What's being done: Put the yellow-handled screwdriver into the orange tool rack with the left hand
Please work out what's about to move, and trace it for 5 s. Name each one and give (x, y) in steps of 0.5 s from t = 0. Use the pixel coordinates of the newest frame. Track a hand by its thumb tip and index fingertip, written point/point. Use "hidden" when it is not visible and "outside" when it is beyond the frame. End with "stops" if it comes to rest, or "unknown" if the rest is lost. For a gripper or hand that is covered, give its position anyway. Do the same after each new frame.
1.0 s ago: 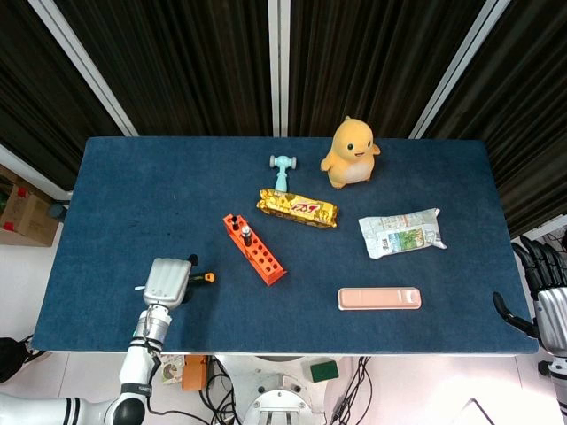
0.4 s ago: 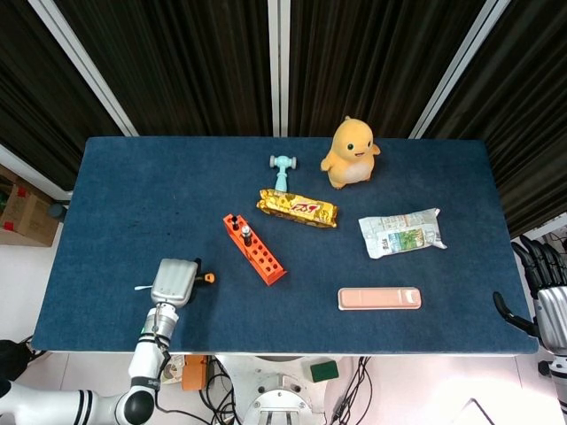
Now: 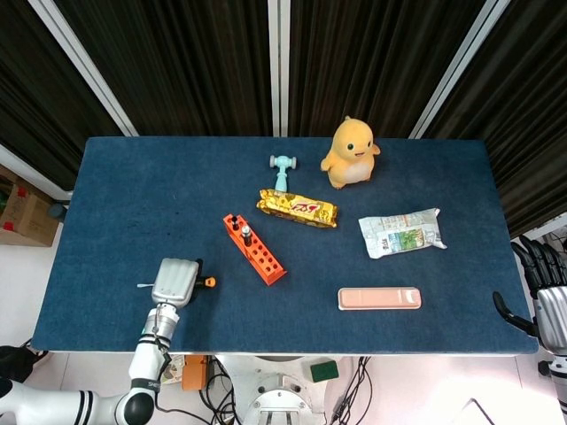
yellow-handled screwdriver: (184, 283) (175, 278) (173, 272) (197, 264) (236, 254) (245, 246) (251, 245) (253, 247) (255, 255) (260, 262) (263, 265)
left robot hand: (200, 284)/(200, 266) (188, 280)/(186, 266) (183, 277)/(177, 261) (200, 268)/(195, 250) (239, 258)/(230, 237) (247, 247)/(237, 227) (253, 248)/(243, 227) (256, 250)/(247, 230) (259, 259)/(251, 239) (263, 265)/(257, 246) (266, 269)/(262, 249)

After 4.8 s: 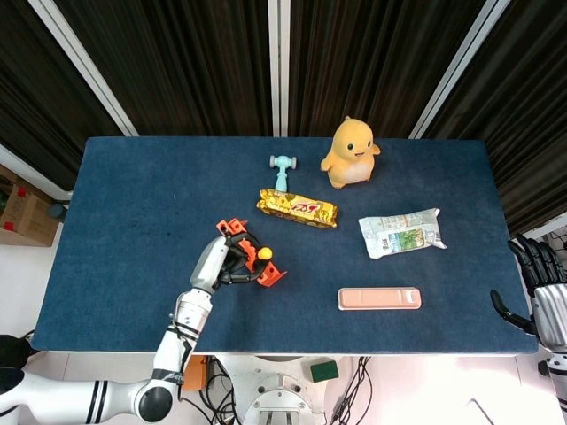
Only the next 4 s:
left robot hand: (264, 267)/(260, 247) (268, 272)/(265, 252) (270, 275)/(267, 255) (269, 276)/(269, 254) (268, 278)/(270, 247) (270, 282)/(273, 248) (266, 280)/(269, 245) (208, 268)/(208, 237) (117, 299)/(105, 252)

